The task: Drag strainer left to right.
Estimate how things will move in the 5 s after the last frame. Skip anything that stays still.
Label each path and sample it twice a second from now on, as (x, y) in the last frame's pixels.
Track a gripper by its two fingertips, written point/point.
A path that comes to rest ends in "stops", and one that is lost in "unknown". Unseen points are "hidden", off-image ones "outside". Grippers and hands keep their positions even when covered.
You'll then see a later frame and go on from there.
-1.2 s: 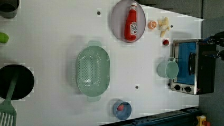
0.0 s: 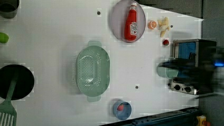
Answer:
green oval strainer: (92, 71) (92, 71) (92, 71) (92, 71) (94, 70) (99, 68) (106, 67) (114, 68) (121, 68) (135, 67) (143, 70)
black two-finger gripper: (159, 65)/(172, 80) (130, 63)/(140, 79) (102, 60)/(107, 78) (95, 62)/(99, 79) (98, 63)/(101, 79) (104, 59)/(106, 75) (111, 58)/(113, 73) (119, 59)/(120, 74) (126, 58)/(127, 73) (139, 59)/(141, 73) (143, 62)/(145, 76)

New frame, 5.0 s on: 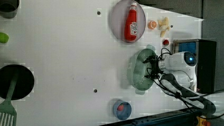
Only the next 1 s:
green oval strainer: (142, 70) (148, 70) (149, 70)
black two-finger gripper: (143, 62)/(144, 76) (149, 62)/(151, 76) (154, 61)/(158, 74)

